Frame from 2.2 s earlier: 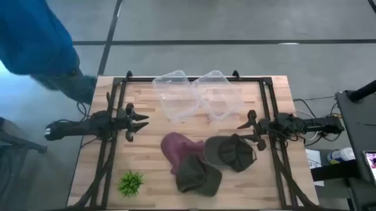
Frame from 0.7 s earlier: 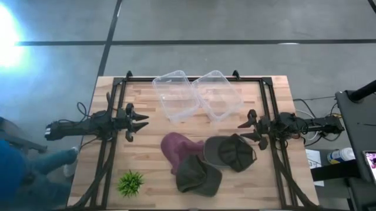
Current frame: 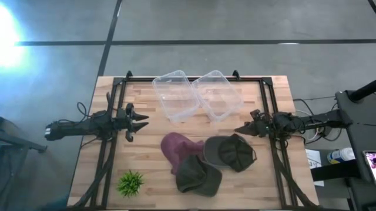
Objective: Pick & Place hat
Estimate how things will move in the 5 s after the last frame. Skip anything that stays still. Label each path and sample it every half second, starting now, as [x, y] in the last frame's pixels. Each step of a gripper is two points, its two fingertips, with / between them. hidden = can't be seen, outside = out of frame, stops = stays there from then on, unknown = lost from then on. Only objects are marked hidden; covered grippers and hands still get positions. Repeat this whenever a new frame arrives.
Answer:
black baseball cap: [230, 152] [230, 152] [230, 152] [229, 151] [225, 145] [223, 134] [224, 94] [218, 91] [214, 97] stops
dark olive baseball cap: [199, 176] [199, 176] [199, 176] [199, 176] [198, 175] [197, 175] [197, 175] [197, 175] [197, 175] [197, 175] [198, 164]
robot's right gripper: [236, 131]/[234, 130] [233, 154]/[234, 149] [228, 170]/[228, 160] [220, 164]/[220, 156] [219, 157]/[219, 156] [221, 146]/[221, 146] [223, 86]/[223, 86] [214, 91]/[214, 91] [211, 99]/[214, 93] [218, 149]/[220, 142] [210, 165]/[210, 158]

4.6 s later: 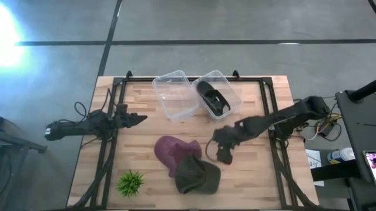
dark olive baseball cap: [197, 175] [198, 162] [198, 149] [200, 131] [213, 92] stops
robot's left gripper: [146, 117]/[145, 117] [148, 125]/[147, 125] [149, 125]/[148, 126] [149, 125]/[148, 125] [149, 121]/[148, 121] [149, 120]/[148, 119] [150, 127]/[149, 126] [150, 140]/[152, 140] [156, 137]/[158, 137] [159, 141]/[160, 142] [169, 146]/[170, 147]
robot's right gripper: [216, 154]/[218, 147] [207, 166]/[208, 159] [210, 168]/[210, 167] [225, 117]/[225, 117] [238, 85]/[238, 85] [226, 98]/[230, 95] [219, 107]/[225, 101] [222, 144]/[227, 137] [215, 153]/[219, 146] [202, 159]/[207, 154] [196, 159]/[201, 154]

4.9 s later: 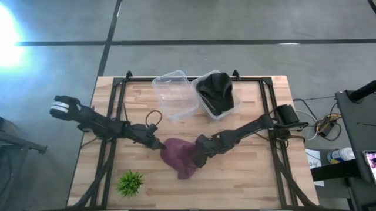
purple baseball cap: [181, 158] [182, 134] [183, 110] [179, 102] [176, 99] stops
robot's left gripper: [166, 146]/[167, 147] [175, 151]/[175, 151] [175, 127]/[175, 127] [162, 94]/[162, 94] [170, 99]/[175, 100] [155, 96]/[158, 100] [155, 116]/[154, 122] [153, 125]/[153, 130] [153, 124]/[151, 127] [147, 118]/[147, 125] [149, 120]/[149, 126]
robot's right gripper: [197, 159]/[203, 154] [197, 158]/[201, 153] [214, 137]/[219, 131] [220, 116]/[226, 111] [214, 126]/[220, 120] [228, 112]/[233, 104] [233, 113]/[238, 107] [235, 119]/[238, 114] [235, 124]/[238, 118] stops

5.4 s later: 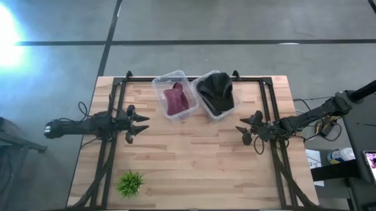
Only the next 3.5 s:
robot's right gripper: [236, 127]/[239, 120] [235, 131]/[236, 125] [242, 137]/[239, 127] [239, 133]/[237, 124] stops

